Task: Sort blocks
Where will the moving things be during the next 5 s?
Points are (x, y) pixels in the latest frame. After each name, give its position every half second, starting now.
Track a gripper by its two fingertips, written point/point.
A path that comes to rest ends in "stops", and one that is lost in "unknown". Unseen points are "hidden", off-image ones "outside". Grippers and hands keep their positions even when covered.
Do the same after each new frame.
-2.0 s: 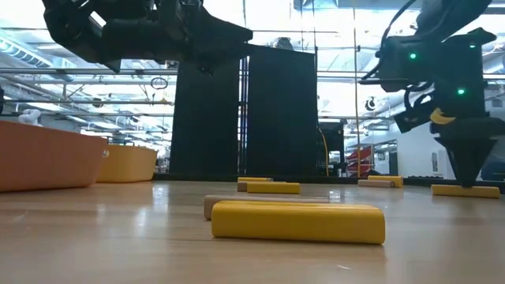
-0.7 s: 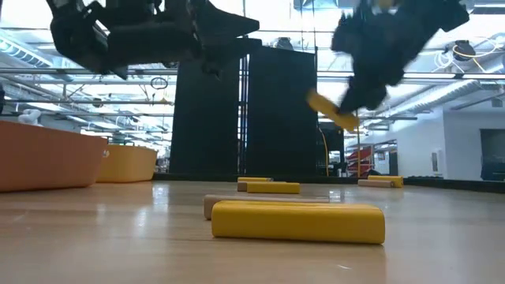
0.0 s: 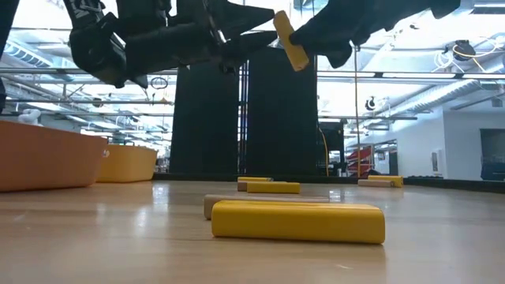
yellow block: (291, 41) (281, 24) (277, 45) (276, 48) (277, 50) (267, 81) (186, 88) (151, 113) (115, 137) hidden hidden
robot's left gripper: (276, 33)/(274, 14) (278, 31)/(275, 11) (276, 37)/(278, 19) (276, 40)/(278, 23) (277, 39)/(278, 32) (270, 69)/(273, 65) (191, 83)/(195, 82) (127, 108)/(132, 110) (119, 134)/(125, 136) (118, 134)/(127, 137) (165, 98)/(173, 96)
robot's right gripper: (289, 41)/(288, 48) (278, 28)/(279, 35) (275, 52)/(276, 57) (274, 48)/(275, 53) (274, 48)/(276, 56) (307, 72)/(308, 79) (337, 108)/(335, 112) (338, 108)/(336, 113) (337, 108)/(336, 112) (337, 108)/(336, 113) (347, 116)/(345, 120)

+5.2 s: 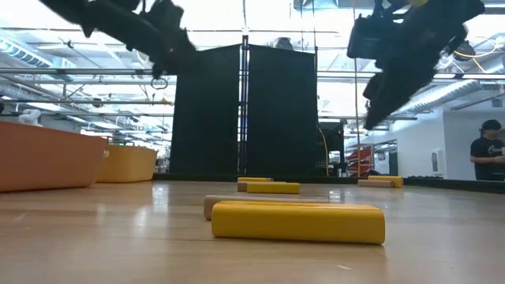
yellow block: hidden hidden hidden hidden hidden hidden hidden (256, 22) (256, 33) (257, 43) (258, 52)
robot's left gripper: (204, 73)/(209, 66) (229, 32)/(229, 21) (229, 34)/(229, 23) (229, 32)/(229, 21) (229, 33)/(229, 22) (229, 33)/(229, 22) (229, 6)/outside (253, 23)/(247, 8) (258, 34)/(247, 19) (259, 54)/(250, 41) (262, 58)/(256, 46)
robot's right gripper: (373, 121)/(367, 128) outside outside outside outside outside (397, 68)/(394, 82) outside (253, 32)/(254, 37) (254, 34)/(256, 38) (253, 29)/(255, 33)

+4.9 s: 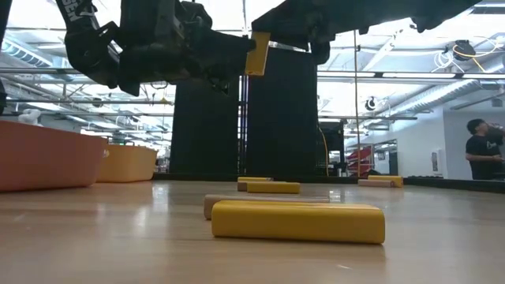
yellow block: (258, 51) (259, 53) (247, 69) (218, 90) (135, 118) hidden hidden hidden hidden hidden hidden
robot's left gripper: (262, 57)/(255, 45) (261, 56)/(258, 49) (260, 56)/(260, 54) (220, 82)/(220, 81) (133, 116)/(135, 116) (127, 128)/(132, 129) (129, 126)/(138, 127) (190, 85)/(195, 81) (233, 41)/(233, 34) stops
robot's right gripper: (253, 29)/(255, 33) (253, 29)/(256, 34) (252, 30)/(258, 42) (275, 40)/(280, 51) (279, 40)/(284, 51) (279, 40)/(284, 51) (279, 41)/(284, 52) (297, 80)/(304, 86) (376, 148)/(385, 145) (385, 170)/(393, 166) (387, 178)/(395, 176)

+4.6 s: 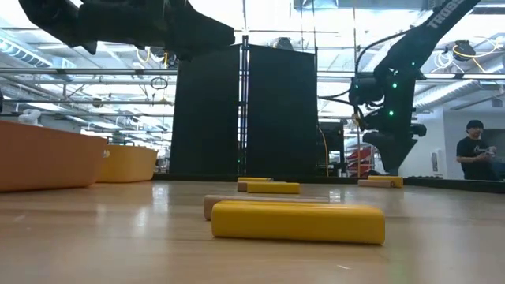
yellow block: (385, 181) (385, 181) (379, 171) (346, 129) (315, 89) (298, 62) (280, 36) (272, 25) (270, 24) (249, 33) (200, 57)
robot's left gripper: (234, 38)/(233, 31) (234, 39)/(233, 32) (234, 39)/(233, 32) (241, 19)/(239, 11) (253, 57)/(255, 46) (260, 48)/(262, 26) (276, 33)/(278, 4) (275, 25)/outside (275, 13)/(276, 10) (275, 26)/(276, 23) (238, 58)/(239, 57)
robot's right gripper: (387, 172)/(395, 168) (389, 180)/(396, 179) (386, 177)/(387, 177) (354, 131)/(355, 131) (312, 54)/(312, 56) (311, 30)/(311, 33) (289, 23)/(289, 25) (275, 21)/(275, 23) (275, 22)/(275, 25) (299, 30)/(295, 45) (314, 74)/(313, 88)

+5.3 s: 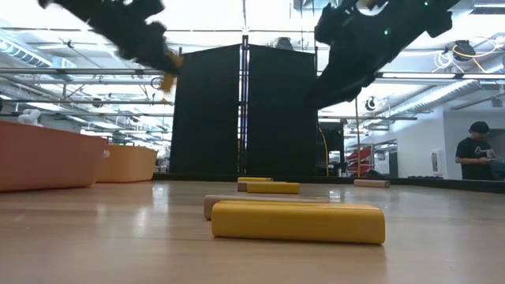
yellow block: (171, 72) (129, 113) (110, 143) hidden hidden hidden hidden hidden hidden hidden hidden
robot's left gripper: (181, 72)/(183, 72) (134, 111)/(136, 112) (115, 142)/(118, 142) (119, 131)/(130, 134) (165, 91)/(173, 85) (216, 42)/(217, 28) (207, 18)/(200, 1) (201, 1)/outside (201, 5)/outside (202, 1)/outside outside
robot's right gripper: (304, 101)/(304, 110) (296, 95)/(297, 104) (297, 97)/(298, 106) (294, 98)/(296, 106) (294, 97)/(295, 105) (296, 84)/(294, 98) (398, 101)/(368, 139) (374, 177)/(334, 182) (383, 178)/(348, 177) (370, 231)/(343, 213) (343, 241)/(336, 232)

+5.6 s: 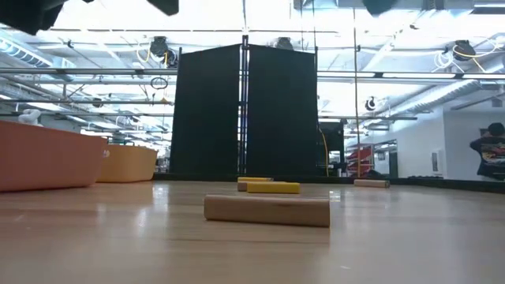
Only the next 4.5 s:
yellow block: hidden hidden hidden hidden hidden (236, 2) (201, 41) (161, 91) (135, 130) hidden
robot's left gripper: outside outside outside outside outside outside (201, 47)/(206, 47) (138, 97)/(145, 98) (124, 137)/(131, 139) (122, 138)/(133, 141)
robot's right gripper: outside outside outside outside outside outside (327, 81)/(327, 79) (323, 109)/(324, 99) stops

